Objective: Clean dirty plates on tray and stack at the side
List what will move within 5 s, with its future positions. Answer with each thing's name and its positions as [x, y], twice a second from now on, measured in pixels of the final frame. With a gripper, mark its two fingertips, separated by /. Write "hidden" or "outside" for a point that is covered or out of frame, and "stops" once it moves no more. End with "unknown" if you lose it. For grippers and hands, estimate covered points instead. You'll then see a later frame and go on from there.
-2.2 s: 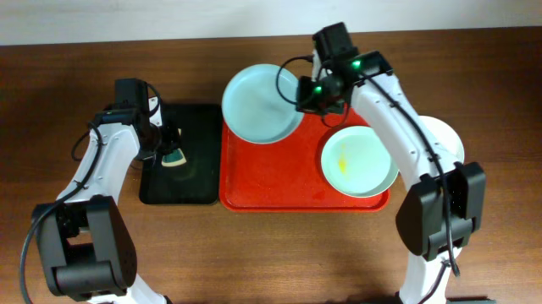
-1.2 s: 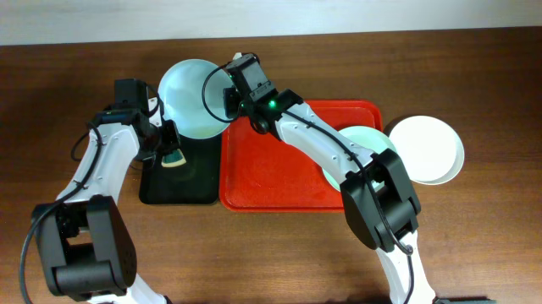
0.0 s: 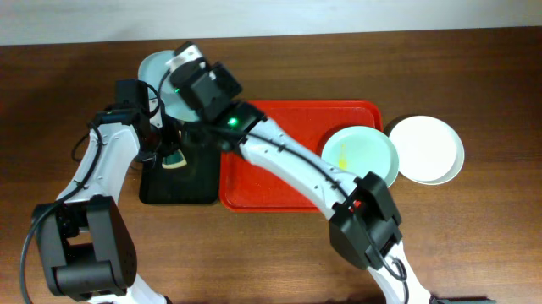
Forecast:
light blue plate: [174, 86] [183, 81] [191, 76] [196, 75] [228, 87] [261, 99] [350, 102] [424, 122] [436, 134] [436, 137] [429, 145]
robot's right gripper: [209, 69]/[209, 69] [211, 54]/[211, 54] [212, 54]/[213, 53] [213, 54]/[213, 54] [245, 82]/[245, 82] [284, 96]/[284, 96] [384, 111]/[384, 111] [463, 143]/[463, 143] [472, 152]/[472, 152] [470, 153]/[470, 153] [467, 148]/[469, 150]

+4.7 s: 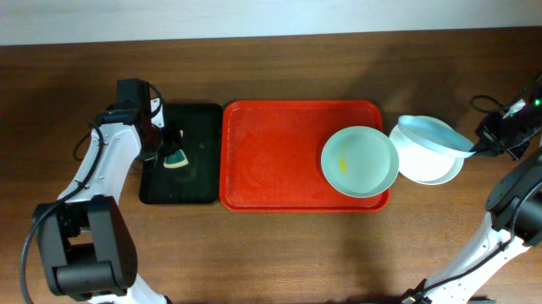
light blue plate: [436, 137] [426, 148] stops
pale green plate: [359, 161] [349, 167] [347, 167] [347, 167] [347, 167] [346, 167] [344, 167] [343, 165] [320, 157] [307, 154] [306, 154]
robot's right gripper: [471, 152]/[471, 152] [462, 145]/[468, 150] [435, 144]/[445, 151] [387, 153]/[401, 157] [347, 175]/[360, 175] [296, 175]/[312, 170] [302, 171]/[312, 168] [307, 170]/[307, 170] [265, 162]/[275, 162] [331, 146]/[343, 147] [343, 157]/[349, 158]

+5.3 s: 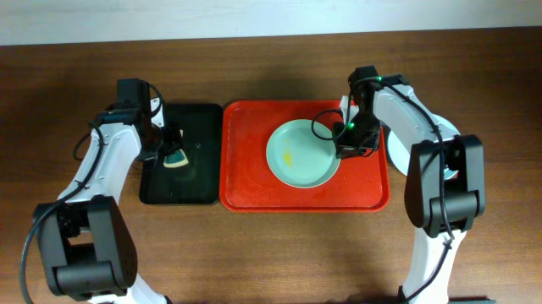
pale green plate: [303, 154] [302, 153] [301, 153] [299, 153] [295, 152] [293, 149] [289, 148] [283, 148] stops
green and yellow sponge: [174, 151] [174, 151] [174, 151] [174, 151] [174, 151] [174, 151] [183, 150] [204, 149] [225, 147] [244, 144] [257, 146]
robot's left gripper: [173, 147]/[173, 147] [173, 147]/[173, 147] [173, 147]/[173, 147] [173, 147]/[173, 147] [173, 147]/[173, 147] [173, 147]/[173, 147] [177, 146]/[177, 146] [199, 131]/[199, 131] [222, 137]/[222, 137] [257, 134]/[257, 134] [260, 142]/[260, 142]
robot's right gripper: [337, 157]/[340, 157] [333, 153]/[338, 154] [332, 149]/[337, 149] [334, 152]/[335, 152] [325, 153]/[325, 153] [321, 157]/[326, 158] [323, 155]/[323, 155] [309, 158]/[313, 159] [311, 150]/[311, 150] [315, 155]/[315, 155] [316, 155]/[316, 155]

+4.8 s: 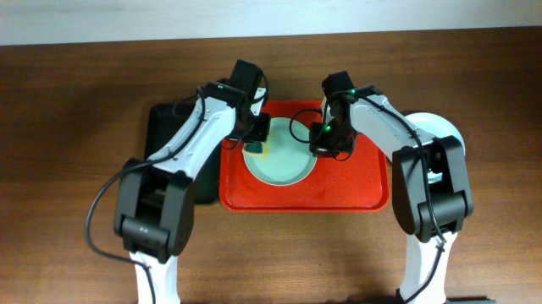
green and yellow sponge: [255, 142] [258, 146] [275, 151] [271, 148] [267, 145] [267, 141] [271, 141] [271, 152] [268, 151] [255, 143] [244, 137]
robot's left gripper: [258, 136]/[258, 136] [263, 143]/[263, 143] [281, 148]/[281, 148] [255, 126]/[255, 126] [265, 133]/[265, 133] [272, 138]/[272, 138] [271, 138]/[271, 138] [269, 148]/[269, 148] [280, 158]/[280, 158] [263, 138]/[263, 138] [281, 149]/[281, 149]

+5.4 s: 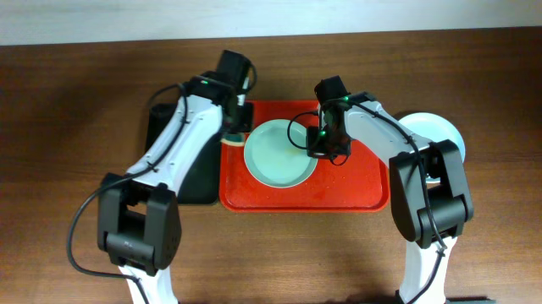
pale green plate: [281, 153] [281, 153] [281, 153] [281, 153] [282, 157] [270, 154] [230, 133] [196, 115] [182, 87] [170, 77] [172, 79]
green and yellow sponge: [235, 132] [202, 144] [176, 153] stops
robot's left gripper: [236, 124]/[236, 124] [172, 131]/[172, 131] [168, 152]/[186, 149] [115, 113]/[158, 99] [106, 115]/[149, 99] stops
robot's right gripper: [316, 157]/[316, 157] [315, 157]/[316, 157] [315, 157]/[316, 157] [315, 157]/[316, 157] [316, 158]/[316, 158] [315, 160]/[315, 160] [260, 134]/[260, 134] [235, 113]/[235, 113] [223, 77]/[224, 77] [217, 71]/[217, 71] [217, 71]/[217, 71]

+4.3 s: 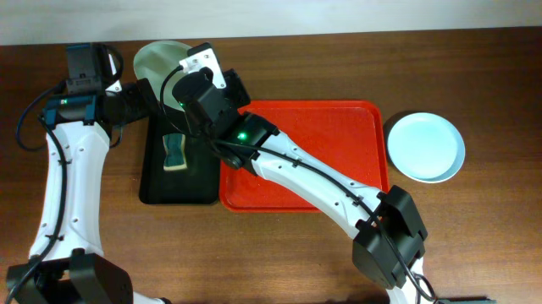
pale green plate: [169, 76] [171, 78] [176, 83] [213, 89] [309, 95] [399, 122] [431, 140] [427, 146] stops
robot's right gripper: [217, 71]/[217, 71] [217, 71]/[217, 71] [219, 74]/[219, 74] [257, 80]/[257, 80] [348, 103]/[348, 103] [448, 136]/[448, 136] [470, 155]/[470, 155] [462, 155]/[472, 162] [443, 155]/[475, 172] [370, 154]/[410, 157] [361, 156]/[400, 156]

